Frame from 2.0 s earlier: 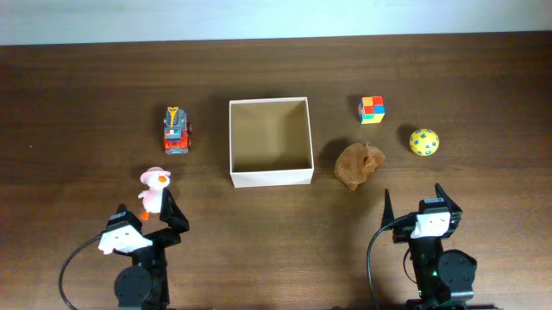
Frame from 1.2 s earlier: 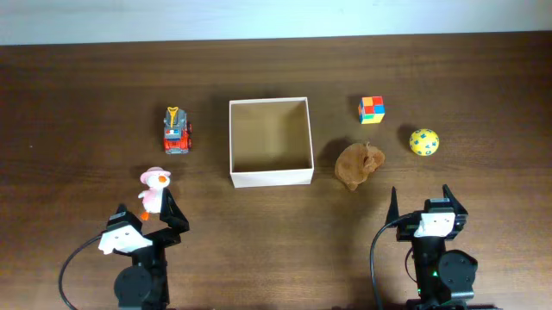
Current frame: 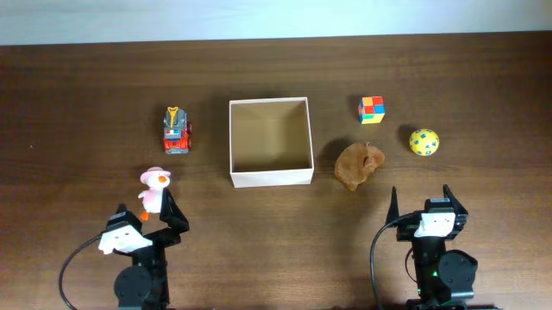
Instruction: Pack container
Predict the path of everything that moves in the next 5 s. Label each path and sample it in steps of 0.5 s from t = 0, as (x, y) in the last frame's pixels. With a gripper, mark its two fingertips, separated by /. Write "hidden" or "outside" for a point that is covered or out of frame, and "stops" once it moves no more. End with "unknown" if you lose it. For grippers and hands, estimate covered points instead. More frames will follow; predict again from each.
robot's right gripper: (395, 188)/(443, 186) (395, 188)/(443, 185) (401, 181)/(450, 181) (417, 108)/(472, 109) (396, 42)/(445, 41) (411, 31)/(459, 32) (396, 65)/(440, 60) (365, 80)/(402, 73) (358, 89)/(391, 84) (358, 100)/(385, 96) (355, 107)/(385, 103)

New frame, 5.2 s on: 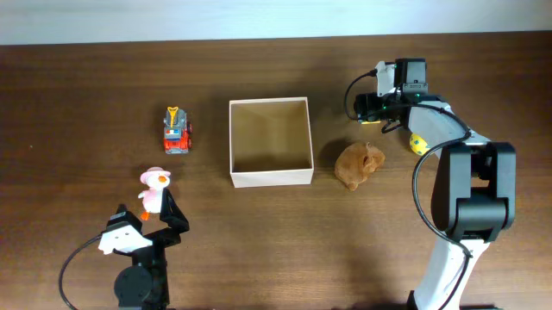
robot's right gripper: (355, 106)/(384, 102) (356, 109)/(383, 105) (358, 109)/(381, 106) (359, 107)/(380, 104) (360, 95)/(383, 92) (370, 88)/(396, 83) (374, 91)/(400, 84) (363, 99)/(387, 94) (358, 107)/(380, 103) (359, 110)/(379, 107) (358, 112)/(379, 109)

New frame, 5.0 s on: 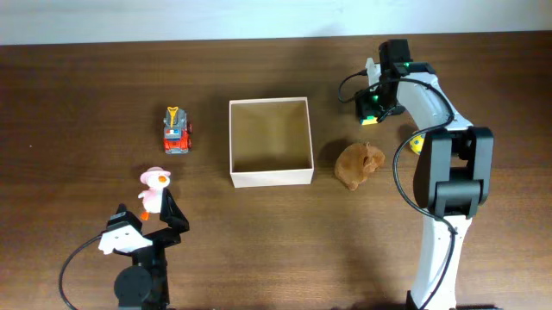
multicolored puzzle cube: (369, 112) (369, 112) (369, 112) (369, 112) (370, 110) (373, 98) (379, 77) (353, 66) (315, 85) (303, 93) (294, 106)
robot's right gripper: (358, 112)/(379, 109) (357, 111)/(379, 108) (357, 114)/(379, 111) (357, 114)/(378, 111) (360, 111)/(376, 109) (360, 104)/(376, 102) (368, 76)/(385, 74) (331, 68)/(349, 63) (299, 89)/(316, 82) (288, 94)/(307, 90) (279, 103)/(298, 100)

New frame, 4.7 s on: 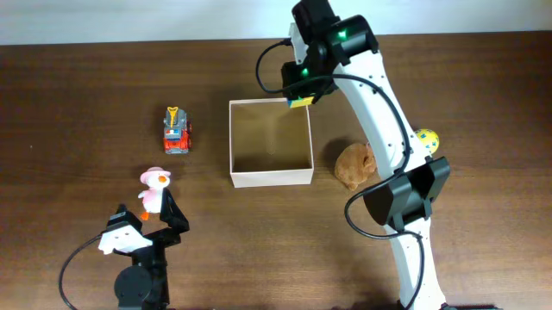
multicolored puzzle cube: (299, 94) (291, 114) (289, 118) (290, 120) (292, 120) (292, 125) (294, 124) stops
robot's right gripper: (285, 93)/(303, 90) (278, 114)/(296, 111) (276, 120)/(293, 117) (278, 119)/(295, 116) (279, 118)/(298, 115) (277, 119)/(301, 115) (284, 105)/(301, 102) (268, 110)/(273, 108) (267, 120)/(271, 118) (273, 121)/(277, 118) (274, 121)/(278, 118)

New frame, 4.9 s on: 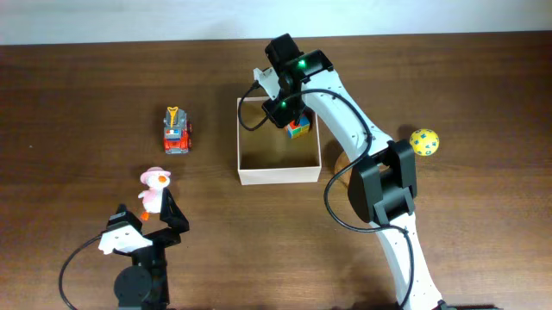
multicolored puzzle cube: (297, 124) (297, 124) (299, 123) (301, 123) (303, 122) (303, 117) stops
robot's right gripper: (274, 121)/(278, 118) (274, 121)/(278, 118) (274, 122)/(278, 119) (277, 122)/(281, 119) (284, 120)/(289, 116) (265, 98)/(287, 83) (341, 65)/(379, 60) (402, 35)/(459, 37) (480, 94)/(546, 108) (411, 129)/(454, 141) (366, 132)/(403, 149)

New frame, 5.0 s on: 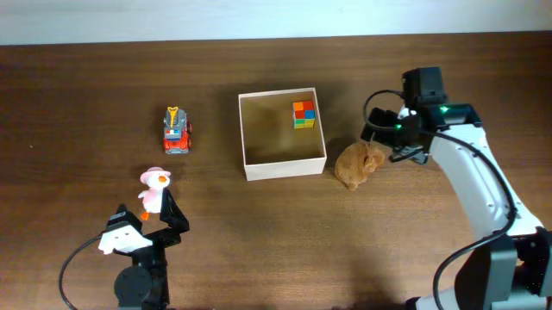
brown plush animal: (359, 165) (359, 165) (359, 165) (358, 167) (368, 145) (357, 104) (327, 105) (300, 118) (300, 131) (300, 134) (300, 137)
robot's right gripper: (366, 132)/(403, 149) (342, 141)/(375, 165) (345, 145)/(376, 170) (345, 156)/(370, 172) (357, 141)/(376, 149) (348, 90)/(368, 93) (286, 106)/(306, 98) (285, 126)/(302, 119) (288, 136)/(305, 129) (285, 140)/(307, 131) (283, 141)/(309, 130)

